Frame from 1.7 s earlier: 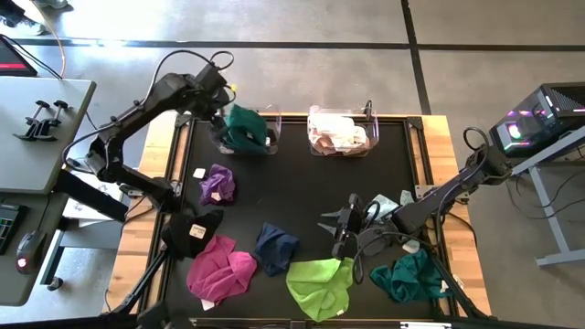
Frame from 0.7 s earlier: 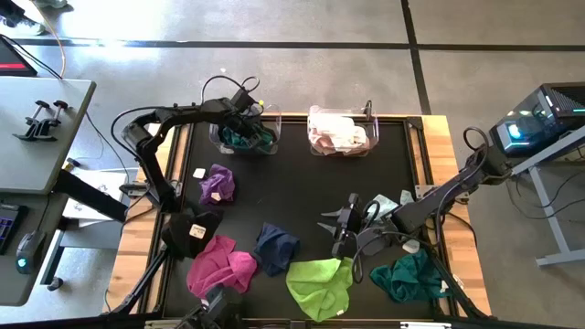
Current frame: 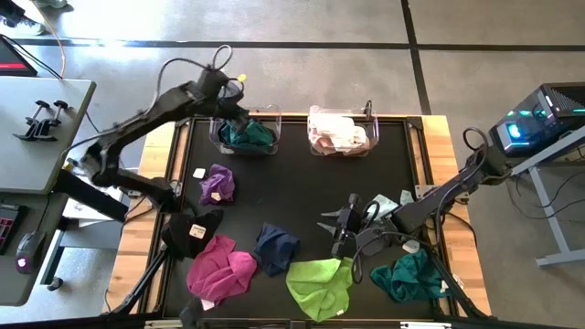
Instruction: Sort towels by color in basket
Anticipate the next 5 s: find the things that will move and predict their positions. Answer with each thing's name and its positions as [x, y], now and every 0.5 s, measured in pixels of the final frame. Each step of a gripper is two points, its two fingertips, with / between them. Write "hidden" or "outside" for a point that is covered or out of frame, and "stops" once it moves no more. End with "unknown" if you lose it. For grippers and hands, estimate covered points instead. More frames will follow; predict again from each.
navy blue towel: [275, 249] [275, 249] [275, 249] [275, 245] [300, 226] [306, 223] [305, 221] [303, 220] [276, 208] [251, 171] [252, 136]
left gripper: [242, 127]/[248, 123] [251, 174]/[253, 176] [253, 194]/[253, 204] [253, 196]/[253, 208] [258, 212]/[260, 227] [289, 225]/[291, 243] [295, 218]/[298, 229] [301, 211]/[305, 216] [273, 201]/[278, 205] [250, 165]/[254, 168] [255, 136]/[259, 136]
right gripper: [317, 223]/[321, 215] [301, 236]/[304, 227] [283, 248]/[284, 233] [271, 247]/[272, 241] [301, 230]/[302, 225] [314, 222]/[314, 218] [310, 225]/[311, 218] [306, 227]/[307, 218] [319, 220]/[322, 212] [324, 220]/[328, 212] [323, 221]/[327, 214]

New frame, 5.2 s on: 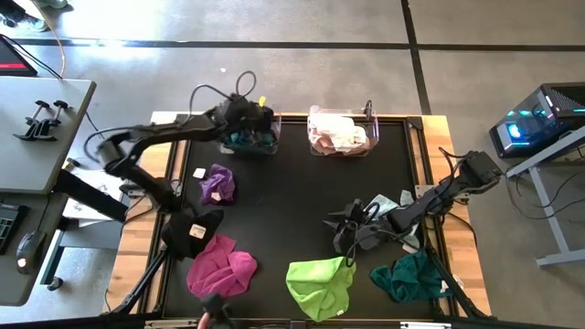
pale blue towel: [396, 219] [396, 219] [396, 219] [396, 219] [396, 219] [396, 219] [396, 219] [396, 219] [396, 219] [386, 218] [362, 208]
left gripper: [261, 130]/[265, 127] [264, 132]/[269, 129] [267, 134]/[272, 130] [267, 141]/[272, 136] [257, 139]/[262, 134] [252, 152]/[256, 153] [256, 180]/[256, 191] [253, 192]/[251, 210] [247, 193]/[245, 216] stops
right gripper: [323, 221]/[327, 214] [323, 221]/[327, 213] [323, 221]/[327, 213] [323, 221]/[327, 213] [323, 221]/[327, 213] [319, 224]/[323, 214] [314, 229]/[317, 217] [340, 228]/[343, 214] [379, 223]/[383, 210] [375, 213]/[378, 208] [355, 202]/[357, 197]

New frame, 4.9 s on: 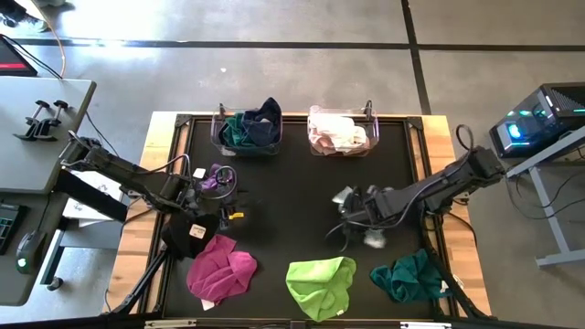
pale blue towel: [363, 215] [356, 179] [350, 142] [345, 122] [342, 128] stops
left gripper: [249, 193]/[247, 216] [254, 190]/[253, 212] [258, 187]/[259, 208] [261, 181]/[264, 200] [259, 179]/[262, 195] [258, 184]/[257, 201] [258, 183]/[259, 200] [258, 182]/[261, 199] [257, 179]/[261, 195] stops
right gripper: [356, 207]/[359, 203] [349, 179]/[350, 174] [341, 151]/[340, 146] [338, 136]/[338, 132] [343, 144]/[351, 145] [339, 141]/[345, 143] [340, 135]/[347, 138] [348, 135]/[354, 137] [348, 135]/[352, 138] [341, 138]/[346, 141] [330, 141]/[335, 144]

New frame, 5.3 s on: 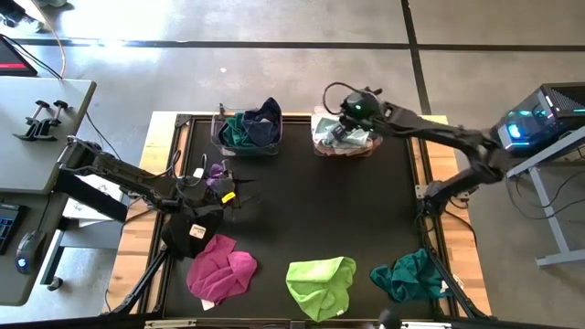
lime green towel: [321, 286] [321, 286] [321, 286] [321, 287] [317, 249] [343, 138] [345, 134] [347, 129] stops
left gripper: [257, 179]/[261, 194] [256, 184]/[256, 200] [256, 201]/[256, 218] [261, 218]/[261, 233] [267, 214]/[268, 229] [260, 191]/[270, 206] [261, 179]/[271, 192] [262, 166]/[273, 178] [264, 156]/[274, 168] stops
right gripper: [334, 135]/[339, 139] [326, 200]/[327, 192] [315, 255]/[314, 241] [321, 278]/[321, 271] [323, 251]/[324, 246] [346, 152]/[348, 146] [346, 144]/[349, 141] [345, 137]/[350, 136] [342, 133]/[348, 135] [331, 143]/[336, 147] [340, 134]/[345, 137]

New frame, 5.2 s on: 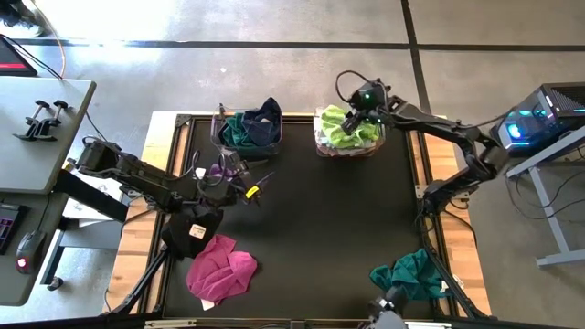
purple towel: [217, 185] [217, 185] [217, 185] [217, 185] [217, 185] [214, 184] [251, 145] [257, 127] [251, 127] stops
left gripper: [268, 160]/[274, 172] [269, 162]/[273, 175] [269, 175]/[270, 191] [222, 185]/[224, 203] [214, 179]/[217, 199] [213, 186]/[215, 191] [250, 144]/[252, 148] [254, 135]/[258, 132] [245, 138]/[251, 134] [247, 131]/[252, 127] [257, 131]/[263, 126]
right gripper: [344, 130]/[348, 133] [344, 139]/[349, 143] [343, 141]/[344, 130] [323, 201]/[324, 191] [311, 220]/[312, 210] [293, 228]/[294, 217] [286, 231]/[287, 220] stops

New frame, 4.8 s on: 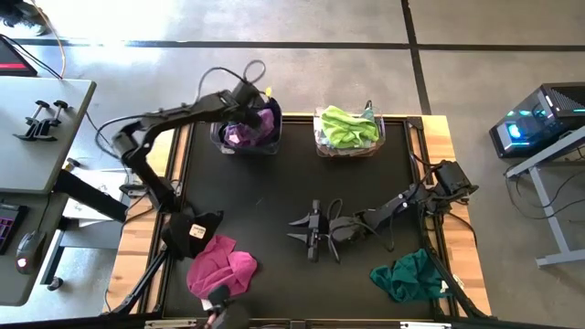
left gripper: [257, 128]/[262, 123] [258, 134]/[263, 130] [242, 137]/[248, 133] [244, 140]/[250, 137] [243, 138]/[248, 134] [249, 139]/[255, 135] [251, 136]/[257, 132] [253, 124]/[258, 120] [260, 116]/[266, 112] [264, 124]/[270, 120] [268, 133]/[273, 128]

